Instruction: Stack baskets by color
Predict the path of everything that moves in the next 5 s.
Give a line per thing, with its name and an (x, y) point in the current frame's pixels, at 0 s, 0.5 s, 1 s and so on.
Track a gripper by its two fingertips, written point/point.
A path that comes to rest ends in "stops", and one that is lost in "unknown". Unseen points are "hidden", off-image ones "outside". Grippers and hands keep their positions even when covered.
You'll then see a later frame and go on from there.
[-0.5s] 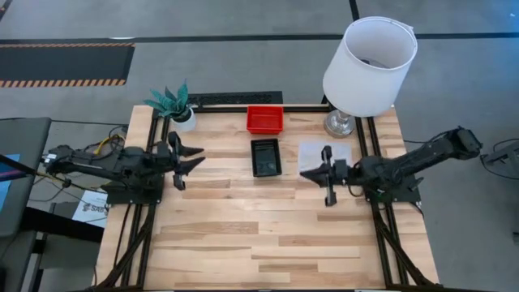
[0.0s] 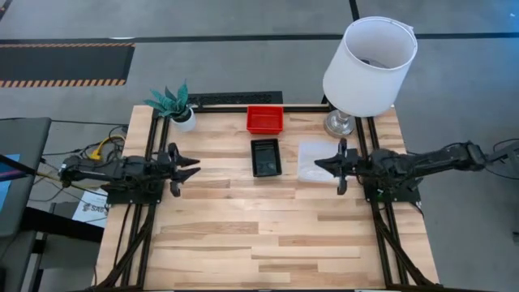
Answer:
robot's left gripper: (200, 162)/(201, 168) (202, 169)/(202, 175) (203, 176)/(201, 182) stops

